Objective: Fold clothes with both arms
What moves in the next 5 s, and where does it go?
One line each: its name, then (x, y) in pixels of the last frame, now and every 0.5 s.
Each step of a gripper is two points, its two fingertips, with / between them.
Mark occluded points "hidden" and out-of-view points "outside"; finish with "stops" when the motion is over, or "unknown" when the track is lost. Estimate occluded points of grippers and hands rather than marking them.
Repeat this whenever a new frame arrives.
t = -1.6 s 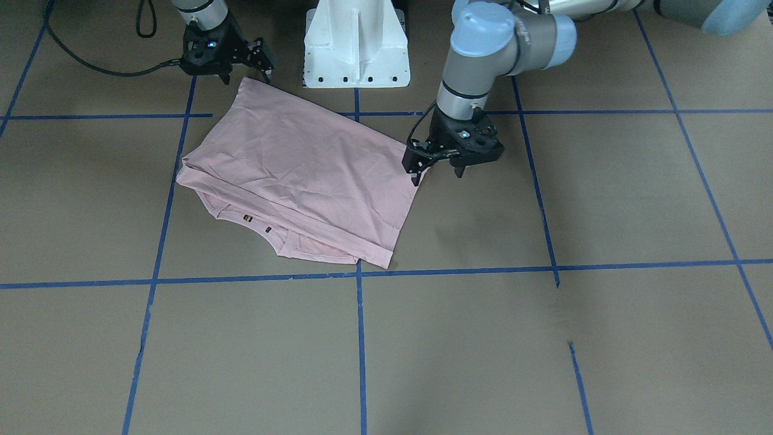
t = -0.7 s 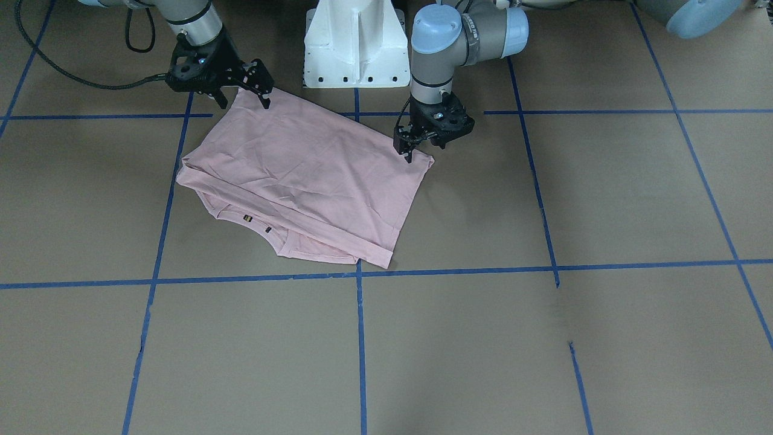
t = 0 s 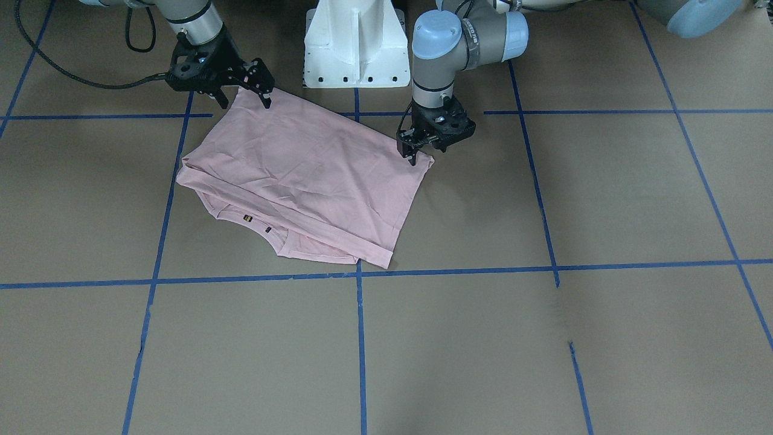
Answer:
pink shirt: (302, 180) (306, 182) (311, 184) (316, 186) (347, 213) (376, 238) (378, 246) (380, 254) stops
robot's left gripper: (441, 152)/(413, 164) (436, 155)/(417, 163) (426, 161)/(426, 161) (451, 192)/(451, 192) (468, 260)/(468, 260) (477, 328)/(476, 328) (465, 354)/(461, 355) (479, 318)/(439, 328) (493, 244)/(456, 252) (465, 159)/(434, 174) (450, 133)/(423, 150)
robot's right gripper: (269, 108)/(229, 109) (269, 108)/(229, 109) (268, 108)/(229, 109) (268, 109)/(228, 110) (267, 112)/(227, 112) (267, 113)/(227, 114) (266, 116)/(226, 116) (270, 123)/(230, 124) stops

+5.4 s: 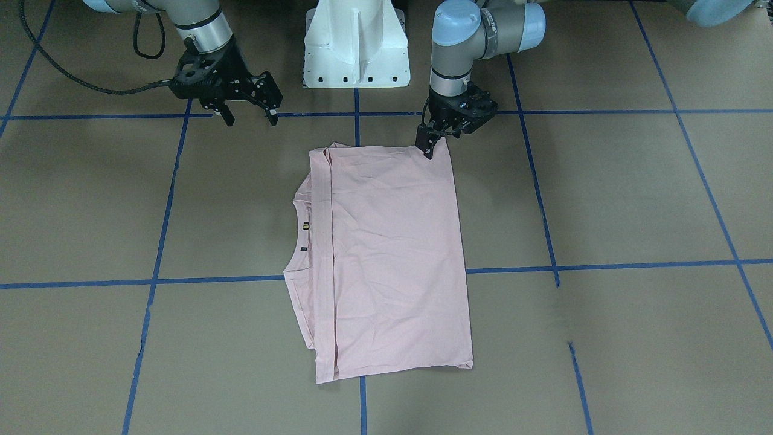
robot's left gripper: (454, 139)/(428, 158) (456, 141)/(431, 160) (455, 140)/(430, 159) (450, 143)/(430, 157) (446, 146)/(433, 155) (442, 150)/(440, 151) (439, 140)/(438, 140) (432, 132)/(432, 133) stops
robot's right gripper: (275, 126)/(234, 127) (274, 126)/(234, 127) (273, 127)/(232, 128) (272, 128)/(231, 128) (272, 128)/(231, 129) (273, 127)/(232, 128) (272, 130)/(231, 130) (292, 151)/(254, 147) (318, 167)/(282, 159) (331, 171)/(296, 161) (331, 169)/(296, 157)

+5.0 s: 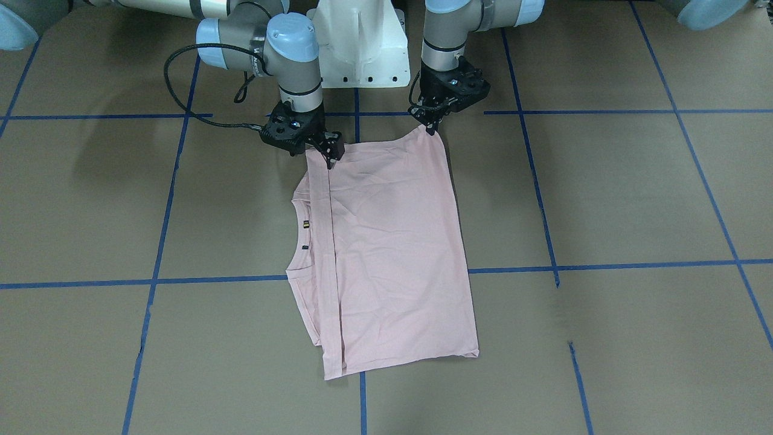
pink shirt: (384, 253) (383, 251) (382, 250) (379, 243) (375, 234) (370, 224) (364, 207) (361, 200) (361, 203) (360, 214) (360, 227)
robot's left gripper: (432, 134)/(431, 135) (432, 134)/(431, 135) (432, 135)/(432, 135) (430, 136)/(429, 137) (423, 129)/(423, 129) (412, 110)/(412, 110) (405, 84)/(404, 84) (408, 90)/(407, 90) (412, 103)/(412, 103) (419, 125)/(418, 125) (422, 141)/(421, 141)
robot's right gripper: (331, 169)/(296, 157) (326, 170)/(301, 161) (317, 168)/(313, 166) (318, 166)/(316, 165) (318, 159)/(316, 159) (315, 126)/(313, 125) (313, 108)/(311, 107) (311, 115)/(309, 114) (303, 137)/(301, 137) (299, 155)/(297, 154) (305, 176)/(303, 176)

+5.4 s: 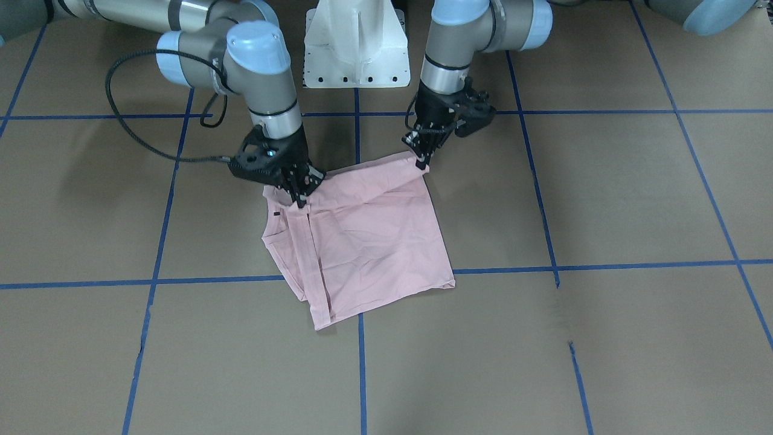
pink shirt: (359, 238) (360, 257) (361, 276) (361, 284) stops
robot's left gripper: (422, 170)/(421, 170) (450, 246)/(449, 246) (476, 281)/(461, 292) (489, 272)/(456, 290) (560, 251)/(517, 257) (703, 231)/(646, 227) outside/(771, 195) outside outside outside outside
robot's right gripper: (303, 208)/(301, 207) (316, 292)/(314, 292) (329, 342)/(306, 334) (314, 360)/(267, 342) (167, 315)/(105, 306) outside outside outside outside stops

